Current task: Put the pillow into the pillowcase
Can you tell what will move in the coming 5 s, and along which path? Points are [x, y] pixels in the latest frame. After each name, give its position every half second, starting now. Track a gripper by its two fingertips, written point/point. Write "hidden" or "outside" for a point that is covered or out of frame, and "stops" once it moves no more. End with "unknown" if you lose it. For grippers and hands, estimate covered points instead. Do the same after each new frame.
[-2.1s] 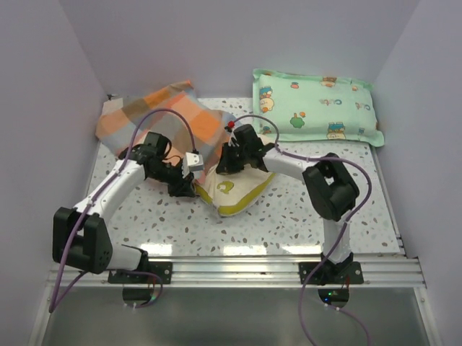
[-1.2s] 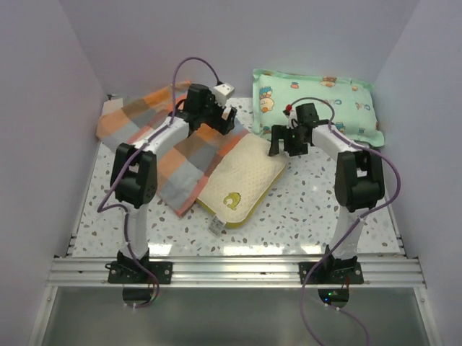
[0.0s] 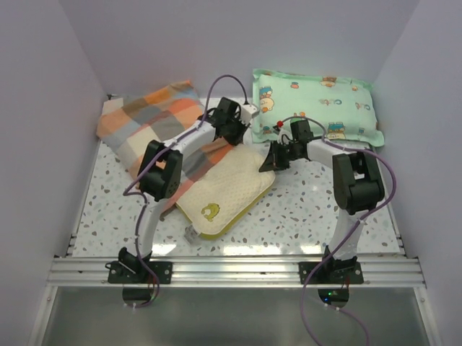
cream pillow with yellow edge: [204, 172] [209, 177] [214, 174] [215, 175] [217, 175] [218, 172] [210, 156] [205, 156] [212, 159] [216, 162] [228, 157]
orange checked pillowcase: [165, 141] [185, 143] [185, 143] [181, 142] [178, 141] [174, 139] [166, 131] [162, 121] [191, 127] [187, 137] [176, 151]
robot's left gripper: [244, 142]/[244, 142] [260, 154]/[264, 158] [185, 113]/[201, 123] [123, 155]/[143, 161] [132, 175]/[148, 181] [162, 178]/[162, 178] [170, 142]/[170, 142] [189, 110]/[197, 116] [172, 127]/[185, 136] [194, 140]/[194, 140] [224, 165]/[224, 165]
robot's right gripper: [260, 171]/[261, 171] [262, 171]/[263, 171] [265, 165]/[281, 163] [207, 179]/[223, 163] [207, 194]/[209, 192] [210, 183]/[210, 183] [194, 151]/[194, 151] [224, 140]/[225, 140] [228, 147]/[228, 147] [229, 148]/[229, 149] [226, 145]/[226, 145]

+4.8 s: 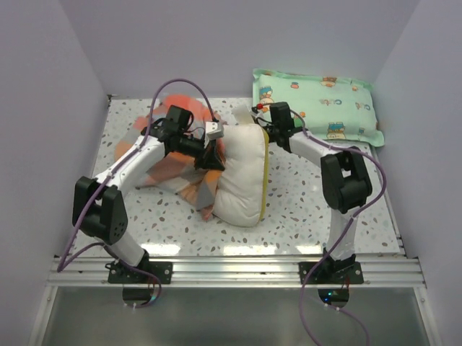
cream pillow with yellow edge: [222, 170] [232, 133] [215, 118] [207, 172] [201, 180] [201, 180] [198, 177] [195, 175] [194, 174] [193, 173] [192, 161]
orange checked pillowcase: [176, 154] [184, 133] [215, 85] [204, 130] [202, 132] [203, 132] [168, 155] [144, 171] [143, 170] [149, 165] [156, 146]
robot's left gripper: [225, 168]/[225, 168] [237, 114]/[237, 114] [190, 129]/[190, 130] [117, 165]/[131, 168] [145, 153]/[158, 170] [190, 152]/[193, 167] [185, 171]/[185, 171] [192, 134]/[204, 146] [198, 141]/[202, 144] [225, 138]/[225, 138] [236, 138]/[242, 142]
robot's right gripper: [228, 149]/[228, 150] [237, 91]/[237, 92] [188, 112]/[189, 112] [190, 169]/[191, 169] [207, 166]/[222, 157] [242, 206]/[252, 203] [234, 144]/[246, 144] [237, 163]/[253, 169] [235, 167]/[240, 170] [233, 169]/[234, 169] [232, 164]/[233, 165]

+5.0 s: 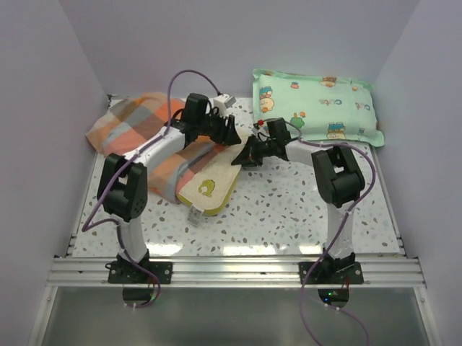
cream pillow with yellow edge: [192, 160] [188, 158] [185, 155] [176, 147] [171, 142] [168, 159] [171, 169] [171, 169] [167, 168] [167, 169] [165, 171]
orange checked pillowcase: [157, 144] [155, 141] [153, 138] [151, 137] [150, 142] [146, 159] [145, 164] [144, 164] [140, 164] stops
robot's left gripper: [233, 137]/[241, 141] [184, 158]/[194, 169] [175, 172]/[179, 176] [200, 184]/[200, 184] [214, 172]/[214, 172] [218, 181]/[218, 181] [200, 142]/[209, 156] [201, 122]/[215, 132] [197, 130]/[204, 134] [196, 132]/[197, 133] [198, 133]/[198, 133]
robot's right gripper: [232, 164]/[233, 165] [222, 172]/[234, 179] [217, 190]/[223, 193] [210, 175]/[210, 175] [209, 147]/[210, 148] [204, 179]/[205, 179] [218, 184]/[228, 185] [227, 150]/[239, 153] [216, 156]/[225, 159] [216, 159]/[223, 161] [212, 156]/[226, 160]

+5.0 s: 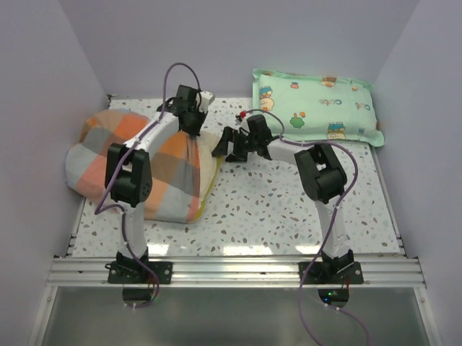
cream pillow with yellow edge: [165, 172] [164, 176] [164, 180] [164, 182] [167, 172] [167, 168] [169, 165] [169, 164] [165, 158] [161, 136] [168, 143]
orange checked pillowcase: [137, 167] [138, 170] [140, 172] [142, 173] [153, 161] [158, 155] [159, 152] [160, 150] [156, 147] [149, 135] [154, 140]
robot's left gripper: [200, 133]/[200, 133] [202, 127]/[213, 133] [194, 132]/[203, 136] [203, 147]/[203, 147] [229, 138]/[229, 138] [227, 157]/[227, 157] [189, 143]/[202, 149] [220, 170]/[227, 193] [212, 176]/[212, 176] [204, 126]/[204, 126] [206, 133]/[206, 133]
robot's right gripper: [211, 155]/[225, 160] [216, 167]/[217, 167] [216, 173]/[217, 172] [219, 175]/[219, 175] [221, 169]/[221, 169] [217, 174]/[217, 173] [236, 160]/[245, 156] [243, 156]/[250, 155] [240, 154]/[249, 154] [231, 146]/[238, 150] [214, 131]/[220, 136]

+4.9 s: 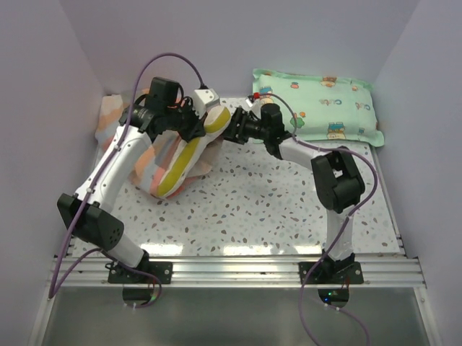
cream pillow with yellow edge: [168, 142] [170, 149] [171, 153] [175, 156] [181, 157] [194, 158] [203, 161] [204, 164] [198, 172] [202, 146] [194, 149]
orange checked pillowcase: [154, 140] [157, 144] [166, 142] [167, 143] [175, 143] [192, 142] [201, 143] [201, 145] [195, 154] [202, 137] [193, 140]
robot's left gripper: [206, 133]/[206, 133] [204, 142]/[204, 142] [199, 148]/[199, 148] [193, 143]/[206, 162] [186, 176]/[188, 179] [203, 163]/[209, 174] [194, 165]/[201, 180] [201, 179]/[201, 179] [200, 215]/[200, 215] [195, 187]/[196, 190] [137, 161]/[151, 180]
robot's right gripper: [215, 133]/[221, 137] [222, 138]/[223, 138] [235, 167]/[235, 167] [240, 152]/[240, 152] [235, 169]/[235, 169] [255, 175]/[255, 175] [255, 184]/[256, 184] [256, 186]/[256, 186] [253, 190]/[253, 190] [251, 194]/[252, 194] [258, 193]/[271, 185]

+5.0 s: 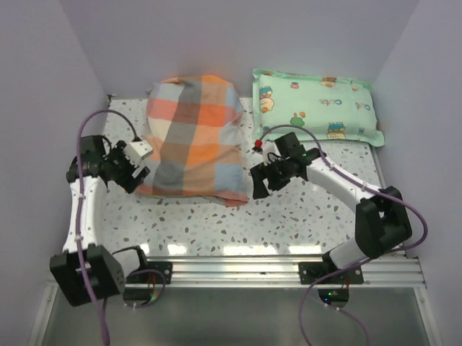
cream pillow with yellow edge: [193, 150] [193, 150] [193, 150] [190, 147] [187, 142] [187, 141] [184, 137] [179, 128] [183, 118] [187, 108] [191, 101]
orange checked pillowcase: [193, 140] [193, 140] [193, 140] [190, 136] [190, 130] [191, 128] [188, 126] [184, 122] [188, 118] [191, 114] [194, 112]
robot's left gripper: [128, 165]/[143, 182] [112, 184]/[127, 199] [134, 184]/[144, 196] [126, 179]/[126, 179] [119, 162]/[127, 168] [128, 180]/[138, 183] [127, 181]/[138, 183] [128, 185]/[138, 186] [134, 175]/[135, 174] [85, 59]/[85, 59] [100, 47]/[100, 47]
robot's right gripper: [254, 197]/[268, 188] [241, 203]/[255, 192] [243, 196]/[244, 194] [242, 179]/[242, 179] [230, 125]/[230, 125] [225, 122]/[225, 122] [214, 115]/[214, 115] [207, 95]/[207, 95] [203, 94]/[203, 94] [262, 45]/[262, 46] [289, 29]/[289, 29]

